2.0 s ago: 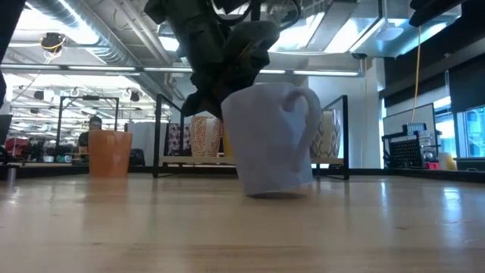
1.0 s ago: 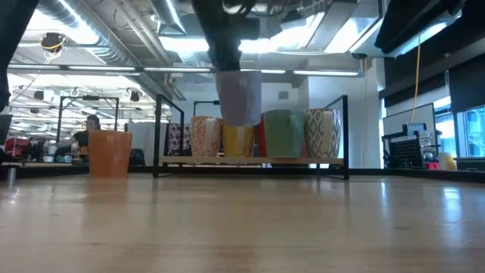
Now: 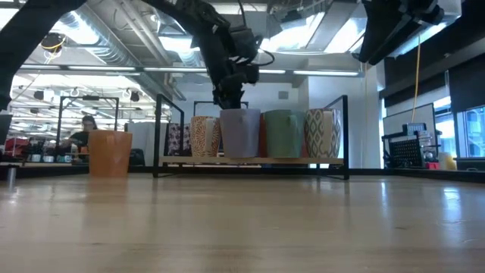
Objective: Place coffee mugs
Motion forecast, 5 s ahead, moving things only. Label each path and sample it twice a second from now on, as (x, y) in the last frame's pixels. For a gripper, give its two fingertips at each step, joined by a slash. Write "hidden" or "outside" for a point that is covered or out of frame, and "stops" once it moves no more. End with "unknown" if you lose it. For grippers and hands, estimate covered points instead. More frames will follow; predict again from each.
orange mug: (110, 153) (110, 153) (110, 153) (110, 153) (110, 153) (110, 153) (110, 153) (109, 144) (107, 123) (105, 101) (120, 90)
robot's left gripper: (240, 125)/(241, 125) (242, 124)/(243, 124) (240, 125)/(241, 125) (238, 97)/(239, 97) (199, 59)/(200, 56) (136, 87)/(139, 86) (118, 123)/(120, 123) (116, 133)/(117, 133) (109, 144)/(109, 144) (105, 117)/(105, 117) (118, 58)/(117, 58)
robot's right gripper: (362, 62)/(371, 64) (361, 62)/(370, 64) (362, 62)/(371, 64) (363, 63)/(372, 65) (354, 58)/(364, 62) (358, 70)/(366, 72) (358, 71)/(366, 73) (357, 71)/(365, 73) (354, 70)/(362, 71) (355, 69)/(362, 70) (360, 58)/(366, 61)

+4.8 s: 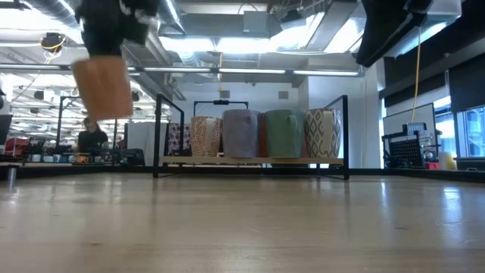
orange mug: (104, 88) (144, 94) (184, 100) (192, 117) (196, 130) (199, 132) stops
robot's left gripper: (106, 84)/(106, 84) (165, 35)/(165, 34) (194, 81)/(194, 81) (190, 110)/(190, 110) (197, 117)/(197, 117) (201, 117)/(201, 117) (200, 122)/(200, 122) (203, 123)/(202, 123) (205, 112)/(205, 112) (215, 52)/(215, 50) (180, 4)/(180, 1)
robot's right gripper: (360, 64)/(366, 66) (365, 44)/(369, 51) (366, 42)/(371, 50) (365, 60)/(371, 65) (363, 60)/(369, 65) (360, 58)/(366, 64) (359, 58)/(366, 63) (359, 57)/(365, 63) (358, 57)/(365, 63) (353, 51)/(358, 56) (342, 51)/(341, 51)

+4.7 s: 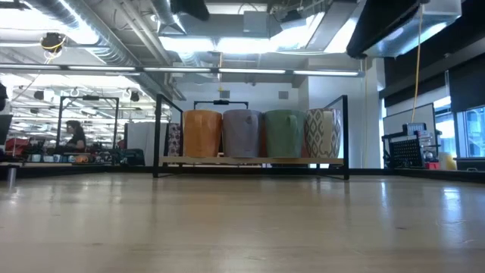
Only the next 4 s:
robot's left gripper: (208, 22)/(209, 19) (161, 16)/(160, 14) (167, 3)/(166, 1) (163, 32)/(162, 30) (149, 46)/(148, 44) (139, 50)/(138, 48) (129, 56)/(127, 54) (128, 63)/(127, 61) (128, 62)/(127, 60)
robot's right gripper: (351, 51)/(353, 55) (341, 41)/(340, 43) (357, 12)/(356, 12) (354, 27)/(354, 27) (375, 22)/(375, 23) (400, 32)/(399, 33) (394, 47)/(394, 47) (391, 56)/(391, 57) (391, 57)/(391, 57)

